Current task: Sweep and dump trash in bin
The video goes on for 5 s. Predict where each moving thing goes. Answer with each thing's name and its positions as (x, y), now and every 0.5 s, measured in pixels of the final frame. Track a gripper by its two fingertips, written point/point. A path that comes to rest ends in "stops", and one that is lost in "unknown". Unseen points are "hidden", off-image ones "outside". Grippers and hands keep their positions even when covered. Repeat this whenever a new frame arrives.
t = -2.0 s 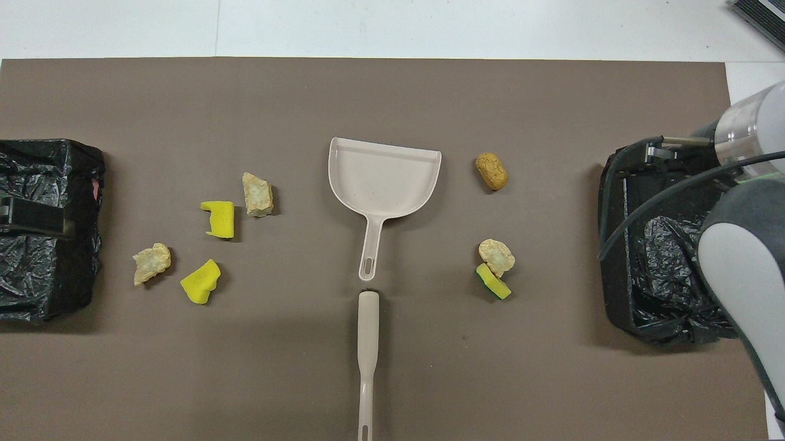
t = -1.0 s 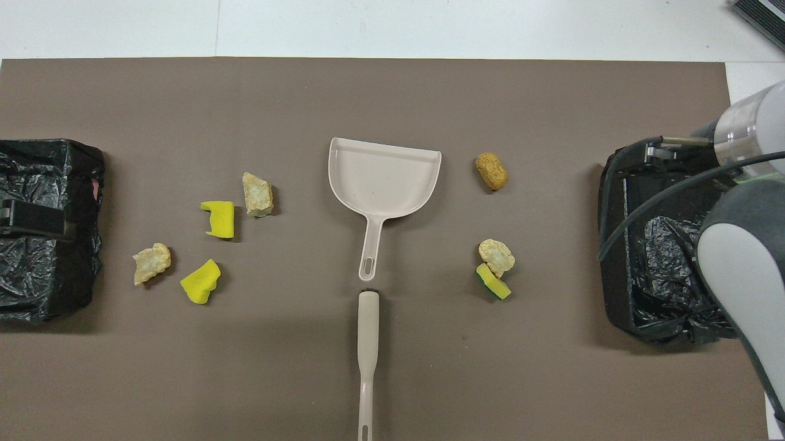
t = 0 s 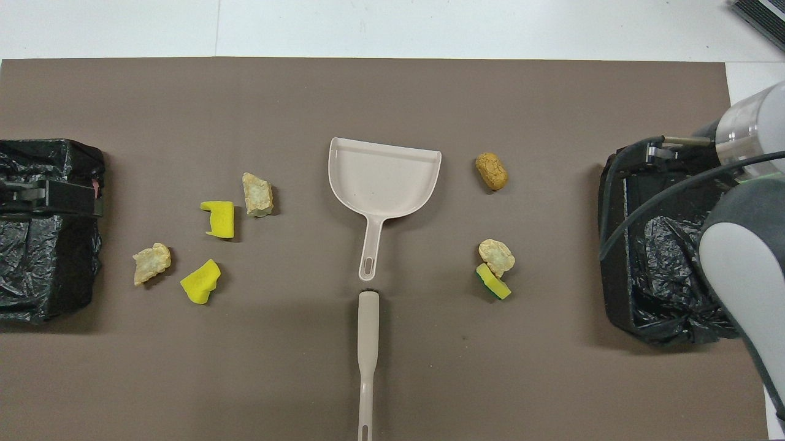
beige dustpan: (381, 189) (381, 189) (381, 189) (381, 189) (381, 189) (381, 189) (381, 189) (381, 188) (384, 174) (393, 152) (381, 185)
beige hand brush: (367, 363) (367, 363) (367, 363) (367, 363) (367, 363) (367, 363) (367, 363) (366, 363) (363, 362) (318, 345) (193, 296)
robot's left gripper: (94, 207)/(23, 213) (167, 203)/(101, 209) (271, 258)/(208, 265) (335, 342)/(279, 339) (374, 377)/(324, 375) (385, 384)/(338, 384) (386, 385)/(339, 384) (372, 383)/(359, 383) (362, 380)/(350, 380) (312, 353)/(298, 356) (189, 305)/(175, 311)
robot's right gripper: (690, 179)/(624, 171) (694, 160)/(629, 150) (591, 161)/(534, 149) (490, 170)/(441, 155) (403, 210)/(357, 195) (408, 226)/(365, 214) (400, 235)/(359, 224) (381, 237)/(366, 234) (429, 197)/(413, 202) (437, 193)/(427, 206) (450, 185)/(447, 201)

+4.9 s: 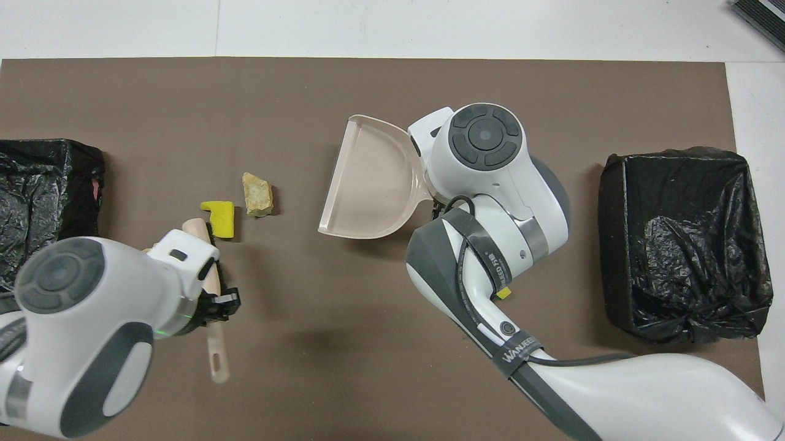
beige dustpan: (381, 181) (381, 197) (378, 208) (374, 210) (364, 215) stops
beige hand brush: (206, 296) (154, 294) (128, 292) (203, 279) (230, 254) (210, 259) (181, 262) (142, 251) (168, 260) (213, 279) (261, 292)
beige ridged food chunk: (258, 194) (258, 194) (258, 194) (258, 194) (274, 185) (266, 184) (267, 184) (264, 184) (262, 184) (265, 182) (271, 181)
notched yellow sponge piece: (220, 218) (220, 218) (220, 218) (228, 215) (247, 196) (230, 205) (206, 206) (196, 210) (205, 215) (236, 219) (274, 220)
beige rough food chunk: hidden hidden (152, 258) (213, 248) (255, 231) (260, 229) (260, 229) (260, 229) (260, 229) (272, 231) (294, 235)
yellow sponge wedge: hidden hidden (201, 282) (243, 280) (267, 275) (270, 274) (270, 274) (270, 274) (270, 274) (274, 274) (293, 273)
robot's left gripper: (221, 313)/(207, 318) (129, 304)/(115, 311) (145, 305)/(132, 311) (213, 293)/(201, 297) (250, 269)/(237, 273) (219, 275)/(207, 280) (199, 283)/(187, 288) (143, 272)/(130, 276) (171, 276)/(159, 279) (229, 309)/(216, 312) (273, 303)/(262, 307)
robot's right gripper: (446, 188)/(442, 203) (441, 186)/(441, 201) (430, 192)/(431, 207) (429, 192)/(431, 207) (418, 197)/(419, 212) stops

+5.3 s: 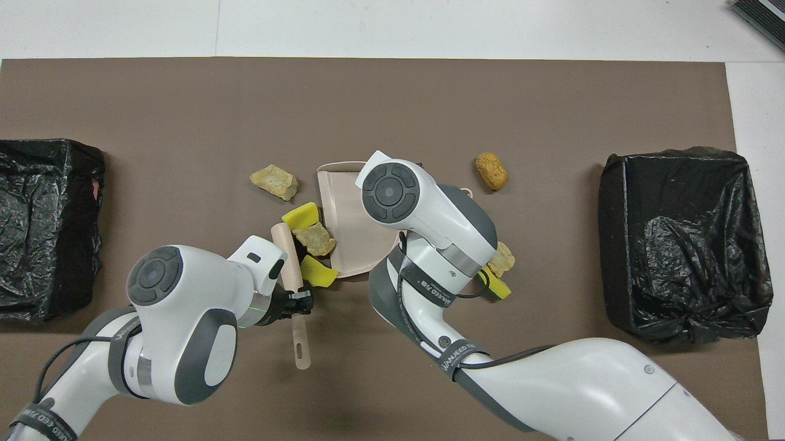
beige hand brush: (292, 292) (319, 279) (287, 281) (243, 246) (211, 218) (251, 234) (295, 265) (280, 296) (263, 350) (293, 354) (330, 309)
beige ridged food chunk: (275, 181) (275, 181) (275, 181) (275, 181) (275, 181) (298, 186) (338, 194) (346, 196) (346, 196) (346, 198) (346, 206)
notched yellow sponge piece: (300, 218) (320, 197) (318, 206) (318, 206) (318, 206) (333, 207) (361, 210) (369, 212) (369, 212) (370, 214) (375, 220)
beige rough food chunk: (315, 239) (354, 249) (352, 246) (352, 246) (352, 246) (353, 247) (355, 249) (356, 250) (356, 250) (358, 252) (369, 259)
yellow sponge wedge: (318, 272) (334, 269) (324, 273) (315, 287) (315, 287) (315, 287) (317, 286) (318, 284) (316, 284) (322, 281) (342, 268)
robot's left gripper: (308, 307)/(297, 311) (332, 288)/(321, 292) (285, 304)/(273, 304) (232, 265)/(219, 266) (222, 236)/(210, 237) (272, 254)/(260, 253) (312, 286)/(301, 285) (292, 303)/(280, 309) (290, 362)/(278, 371) (334, 358)/(323, 365) (352, 306)/(341, 311)

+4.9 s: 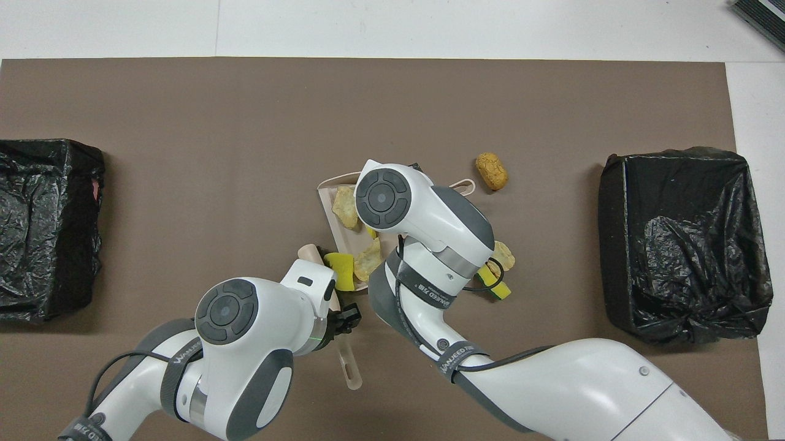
beige dustpan: (379, 222) (379, 223) (379, 223) (380, 222) (420, 207) (499, 182) (632, 174) (695, 192) (724, 209) (732, 209) (734, 203)
beige hand brush: (329, 312) (336, 282) (319, 278) (297, 279) (295, 304) (314, 338) (346, 336) (349, 341) stops
beige ridged food chunk: (346, 206) (348, 203) (348, 203) (350, 203) (390, 183) (470, 151) (600, 141) (663, 160) (691, 180) (687, 189) (667, 195)
notched yellow sponge piece: (374, 221) (379, 218) (379, 218) (380, 217) (424, 198) (509, 167) (642, 158) (705, 177) (736, 193) (736, 194) (703, 196)
beige rough food chunk: (368, 260) (378, 256) (378, 256) (378, 255) (418, 242) (497, 221) (632, 215) (698, 234) (726, 251) (724, 250) (704, 244)
yellow sponge wedge: (340, 271) (357, 244) (354, 244) (354, 243) (393, 226) (470, 198) (601, 190) (666, 209) (695, 227) (690, 232) (666, 233)
robot's left gripper: (350, 313)/(339, 318) (352, 296)/(341, 300) (337, 295)/(326, 300) (312, 295)/(299, 299) (269, 326)/(254, 328) (324, 356)/(311, 357) (359, 352)/(346, 355) (355, 358)/(343, 359) (354, 361)/(339, 362) (366, 359)/(321, 365) (341, 322)/(297, 333)
robot's right gripper: (430, 193)/(436, 207) (430, 193)/(436, 207) (430, 193)/(436, 207) (430, 193)/(436, 207) (455, 176)/(460, 191) (570, 150)/(575, 167) (719, 143)/(724, 161) outside outside outside outside

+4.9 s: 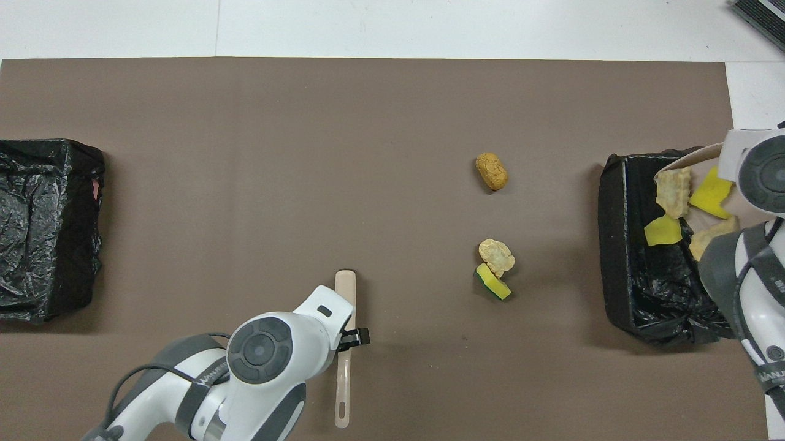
beige dustpan: (731, 203) (744, 201) (757, 189) (736, 175) (684, 155) (542, 102) (451, 85) (392, 102) (371, 129) (341, 152) (337, 159)
beige ridged food chunk: (673, 192) (646, 205) (638, 208) (638, 208) (638, 208) hidden (638, 208) stops
notched yellow sponge piece: (713, 192) (675, 208) (664, 210) (664, 209) stops
beige rough food chunk: (714, 238) (675, 262) (664, 269) (664, 269) (664, 269) hidden (664, 269) stops
robot's left gripper: (354, 337)/(309, 347) (297, 295)/(252, 308) (189, 287)/(140, 298) (130, 264)/(77, 274) (91, 247)/(28, 256) (34, 240)/outside (41, 240)/outside stops
robot's right gripper: outside outside outside outside (763, 146)/(757, 167) (611, 137)/(598, 153) (486, 141)/(471, 149) (409, 169)/(393, 171) (374, 192)/(359, 191) (346, 215)/(330, 213) (345, 218)/(328, 217)

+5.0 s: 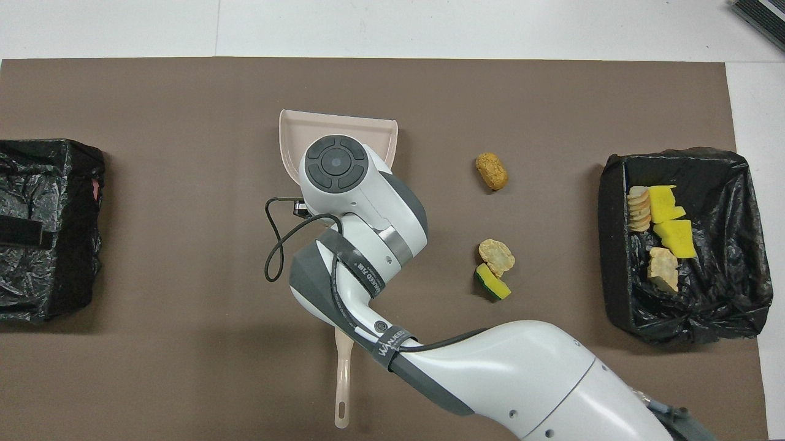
robot's right gripper: (345, 218)/(328, 217) (352, 215)/(321, 213) (367, 195)/(319, 188) (400, 263)/(348, 258) (417, 324)/(368, 321) (404, 367)/(357, 365) (393, 368)/(346, 367) (376, 374)/(330, 375) (366, 376)/(334, 377) (354, 377)/(341, 378) (349, 370)/(337, 370)

